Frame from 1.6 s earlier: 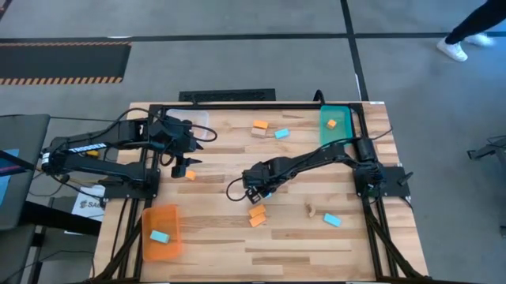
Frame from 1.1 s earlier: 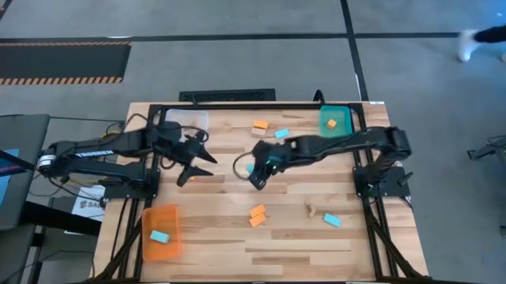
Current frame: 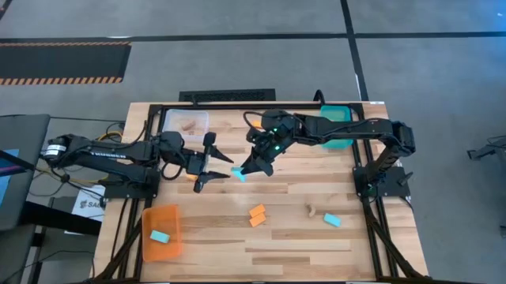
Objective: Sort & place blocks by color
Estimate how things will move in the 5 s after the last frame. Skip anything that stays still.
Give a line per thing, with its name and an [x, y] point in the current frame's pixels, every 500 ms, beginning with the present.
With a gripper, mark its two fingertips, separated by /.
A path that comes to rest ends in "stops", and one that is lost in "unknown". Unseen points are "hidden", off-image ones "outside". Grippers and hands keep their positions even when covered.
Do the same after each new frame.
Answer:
blue triangular block: [238, 174] [236, 175] [236, 174] [241, 174] [232, 178] [194, 208] [163, 222] [166, 222] [169, 222] stops
robot's left gripper: [234, 163]/[230, 176] [238, 166]/[234, 179] [237, 169]/[235, 176] [235, 170]/[235, 170] [231, 170]/[231, 170] [187, 209]/[187, 209] [167, 213]/[167, 213] [165, 217]/[165, 217] [168, 212]/[166, 217] [192, 194]/[186, 205] [215, 165]/[212, 176]
robot's right gripper: [242, 174]/[242, 171] [239, 175]/[239, 171] [238, 172]/[238, 169] [239, 169]/[239, 164] [242, 157]/[243, 152] [247, 154]/[248, 148] [248, 156]/[249, 150] [254, 162]/[255, 156] [260, 164]/[261, 157] [278, 176]/[280, 167] [301, 192]/[305, 182]

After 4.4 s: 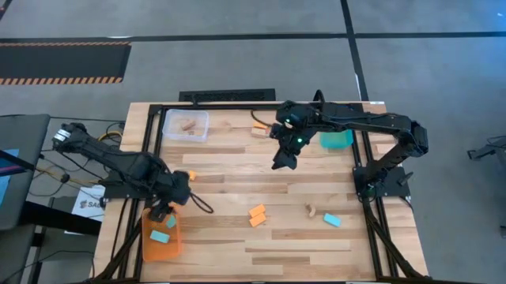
robot's left gripper: [183, 202]/[178, 212] [209, 170]/[206, 181] [229, 141]/[228, 152] [240, 143]/[238, 154] [237, 153]/[236, 163] [237, 153]/[236, 163] [230, 173]/[227, 183] [243, 188]/[243, 197] [258, 199]/[260, 209] [253, 198]/[256, 207] [251, 188]/[254, 198]
robot's right gripper: [273, 171]/[275, 163] [298, 193]/[300, 182] [312, 191]/[319, 183] [314, 197]/[321, 188] [321, 207]/[328, 198] [320, 206]/[330, 200] [306, 206]/[315, 201] [305, 214]/[310, 205] [335, 233]/[337, 220] [343, 233]/[346, 221] [336, 227]/[340, 216]

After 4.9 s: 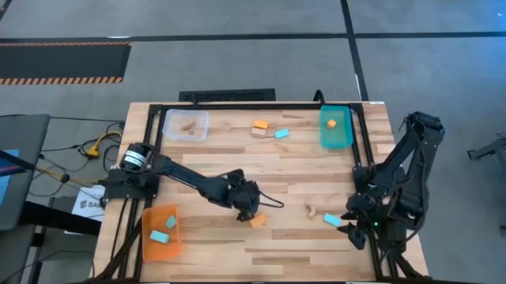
orange rectangular block: hidden hidden hidden hidden hidden [301, 142] [320, 129] [317, 120] [302, 104] [300, 102] [304, 106]
robot's left gripper: [250, 188]/[252, 198] [251, 194]/[255, 205] [250, 191]/[256, 205] [251, 197]/[253, 202] [271, 180]/[273, 184] [299, 133]/[301, 134] [325, 128]/[326, 129] [331, 129]/[332, 134] [300, 104]/[301, 109] [302, 103]/[302, 108] [309, 106]/[309, 111]
robot's right gripper: [337, 228]/[341, 217] [335, 226]/[339, 215] [335, 226]/[339, 214] [336, 226]/[340, 215] [336, 225]/[340, 214] [326, 207]/[333, 199] [317, 191]/[327, 187] [312, 179]/[322, 176] [324, 128]/[334, 127] [309, 107]/[318, 106] [302, 108]/[310, 107]

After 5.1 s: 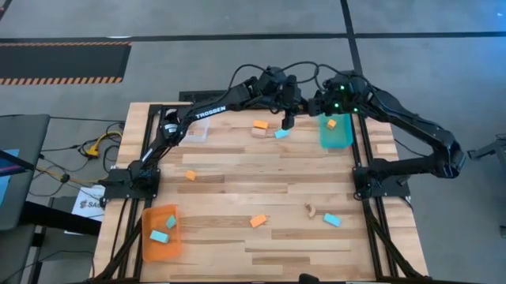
orange rectangular block: [304, 106] [310, 107] hidden hidden [324, 128] stops
wooden arch block: [311, 210] [311, 210] [311, 210] [311, 210] [311, 210] [311, 210] [311, 210] [311, 210] [311, 210] [307, 208] [300, 204]
robot's left gripper: [310, 105]/[310, 110] [301, 101]/[301, 112] [260, 91]/[263, 99] [237, 84]/[238, 86] [224, 89]/[224, 89] [213, 107]/[213, 107] [221, 156]/[221, 156] [224, 179]/[224, 180] [227, 181]/[225, 185] [230, 179]/[228, 183] [231, 176]/[230, 180]
robot's right gripper: [301, 107]/[309, 107] [311, 104]/[312, 104] [329, 115]/[331, 114] [331, 124]/[336, 122] [326, 122]/[338, 118] [300, 135]/[310, 129] [291, 169]/[299, 159] [306, 200]/[317, 193] [309, 214]/[320, 206] [307, 213]/[317, 205] [312, 203]/[313, 202]

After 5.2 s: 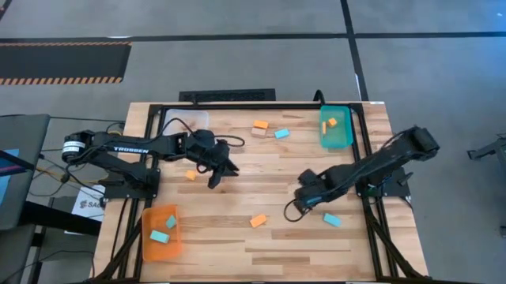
wooden arch block: [297, 203] [294, 177] [290, 155] [284, 144] [271, 136] [267, 138] [269, 145] [268, 150] [266, 151] [239, 144] [200, 128]
robot's left gripper: [239, 171]/[239, 174] [264, 159]/[262, 164] [276, 146]/[273, 153] [267, 142]/[261, 143] [266, 138]/[258, 140] [271, 141]/[267, 144] [272, 147]/[271, 149] [272, 150]/[271, 151] [271, 151]/[271, 152] [246, 142]/[247, 143] [194, 117]/[196, 118]
robot's right gripper: [309, 197]/[311, 196] [301, 171]/[302, 170] [289, 155]/[290, 153] [283, 140]/[284, 138] [267, 126]/[268, 124] [268, 139]/[269, 137] [269, 144]/[270, 143] [268, 149]/[270, 145] [271, 153]/[276, 143] [283, 161]/[287, 151] [276, 170]/[281, 160]

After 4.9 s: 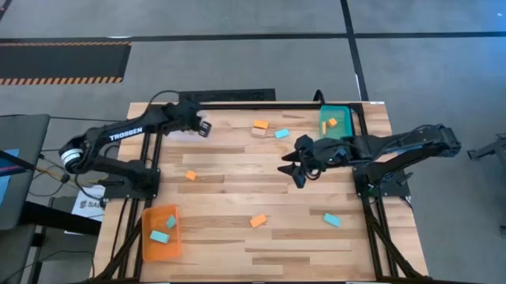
blue rectangular block: [332, 220] [332, 220] [332, 220] [332, 220] [332, 220] hidden hidden hidden hidden [294, 213] [270, 199]
robot's left gripper: [200, 121]/[202, 121] [188, 114]/[193, 116] [188, 116]/[198, 120] [217, 123]/[225, 130] [241, 147]/[243, 161] [241, 152]/[243, 166] [241, 154]/[243, 167] [241, 153]/[243, 166] [241, 152]/[243, 165] [222, 157]/[225, 169] [220, 165]/[225, 172]
robot's right gripper: [278, 168]/[282, 158] [274, 172]/[279, 162] [274, 172]/[279, 162] [280, 188]/[286, 180] [304, 215]/[312, 209] [328, 235]/[339, 226] [332, 229]/[338, 216] [329, 226]/[335, 214] [326, 222]/[330, 209] [317, 219]/[319, 214] [267, 203]/[267, 198]

